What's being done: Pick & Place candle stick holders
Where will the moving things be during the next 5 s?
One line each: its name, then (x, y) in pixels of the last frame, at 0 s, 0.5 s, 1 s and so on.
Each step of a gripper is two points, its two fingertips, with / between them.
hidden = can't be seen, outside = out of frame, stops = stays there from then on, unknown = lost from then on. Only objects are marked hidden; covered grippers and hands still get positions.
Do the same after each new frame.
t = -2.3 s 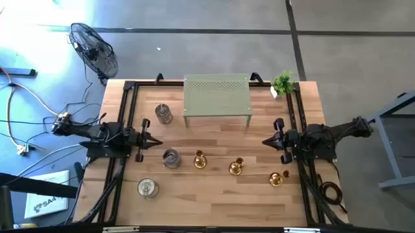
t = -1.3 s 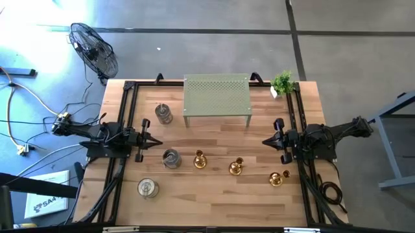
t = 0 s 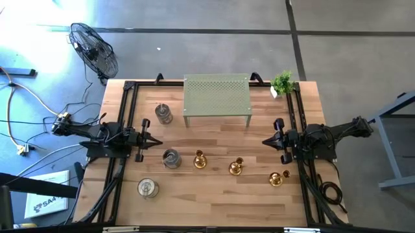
robot's left gripper: (164, 144)/(164, 144) (164, 145)/(164, 145) (164, 145)/(164, 145) (164, 144)/(164, 145) (164, 141)/(164, 142) (164, 142)/(164, 142) (164, 140)/(164, 142) (164, 129)/(164, 140) (163, 123)/(164, 134) stops
robot's right gripper: (262, 143)/(262, 142) (262, 142)/(262, 142) (262, 143)/(262, 142) (262, 142)/(262, 142) (263, 143)/(263, 143) (266, 140)/(264, 136) (268, 140)/(266, 129) (270, 135)/(269, 124) (269, 145)/(267, 133) (268, 145)/(271, 137) (278, 157)/(286, 151)

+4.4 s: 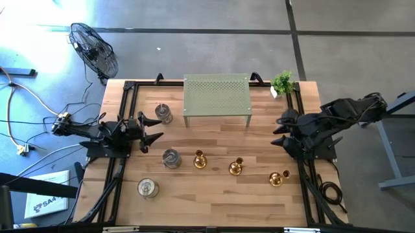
robot's left gripper: (163, 123)/(165, 134) (163, 124)/(165, 136) (163, 125)/(165, 136) (164, 128)/(164, 139) (164, 129)/(164, 140) stops
robot's right gripper: (269, 144)/(272, 135) (276, 158)/(282, 151) (275, 161)/(285, 156) (282, 170)/(294, 167) (280, 173)/(291, 169) (284, 175)/(295, 171) (280, 175)/(291, 170) (278, 175)/(289, 170) (281, 177)/(292, 173) (278, 180)/(287, 175) (278, 178)/(287, 174)

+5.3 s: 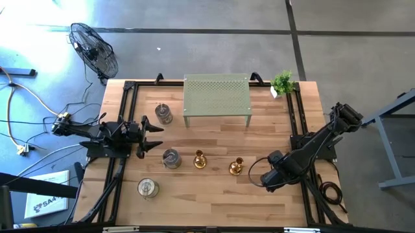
brass candlestick holder: hidden (270, 173) (260, 160) (252, 141) (240, 135) (233, 136) (231, 134) (229, 134) hidden hidden hidden
robot's left gripper: (165, 132)/(164, 144) (165, 131)/(163, 143) (157, 133)/(151, 146) (159, 126)/(157, 142) (195, 131)/(193, 145) (219, 128)/(215, 142) (233, 126)/(230, 140) (238, 125)/(236, 137) (236, 130)/(236, 131) (235, 130)/(234, 130) (229, 129)/(229, 129)
robot's right gripper: (280, 177)/(284, 175) (273, 175)/(278, 172) (267, 160)/(271, 157) (260, 143)/(264, 139) (247, 134)/(249, 129) (242, 134)/(244, 129) (241, 132)/(243, 127) (239, 134)/(241, 129) (233, 137)/(235, 131) (233, 136)/(234, 129) (241, 143)/(242, 135)

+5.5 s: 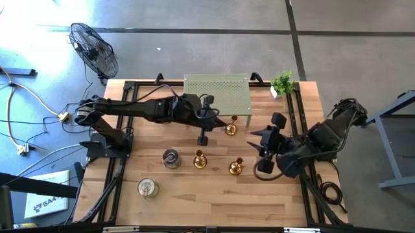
brass candlestick holder: (200, 160) (200, 160) (200, 160) (200, 160) (200, 160) (200, 160) (200, 160) (200, 160) (201, 155) (204, 140) (207, 122)
robot's left gripper: (226, 124)/(226, 124) (224, 133)/(223, 135) (223, 128)/(219, 142) (202, 142)/(197, 156) (203, 143)/(199, 158) (202, 147)/(199, 161) (202, 148)/(199, 162) (203, 145)/(200, 157) (202, 148)/(201, 154) (202, 142)/(201, 148) (204, 122)/(204, 129)
robot's right gripper: (248, 143)/(251, 135) (253, 143)/(256, 136) (252, 145)/(255, 137) (252, 145)/(255, 138) (251, 146)/(254, 139) (248, 150)/(251, 143) (247, 154)/(250, 146) (247, 155)/(249, 147) (246, 157)/(249, 149) (250, 164)/(252, 156) (256, 171)/(258, 163)

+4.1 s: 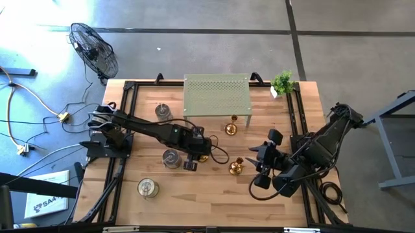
brass candlestick holder: (202, 154) (205, 136) (208, 119) (200, 88) (192, 69) (191, 78) (193, 79) stops
robot's left gripper: (202, 147)/(201, 152) (203, 139)/(202, 144) (204, 116)/(204, 123) (192, 79)/(194, 85) (185, 59)/(187, 64) (187, 67)/(189, 71) (188, 68)/(189, 72) (191, 69)/(192, 73) (189, 66)/(194, 76) (190, 65)/(195, 75) (191, 61)/(196, 72)
robot's right gripper: (246, 158)/(249, 150) (251, 166)/(253, 158) (256, 171)/(258, 162) (257, 164)/(259, 156) (255, 159)/(258, 151) (252, 154)/(255, 147) stops

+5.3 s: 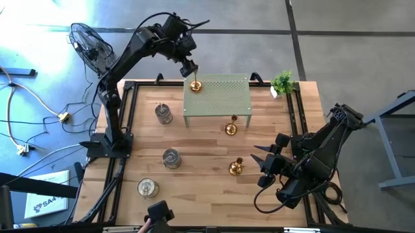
robot's left gripper: (190, 56)/(195, 68) (182, 51)/(188, 62) (186, 58)/(190, 70) (191, 65)/(193, 79) (191, 71)/(193, 83) (189, 68)/(192, 83) (181, 82)/(183, 98) (159, 94)/(162, 112) (150, 131)/(142, 148) (158, 135)/(153, 151) (166, 145)/(161, 161)

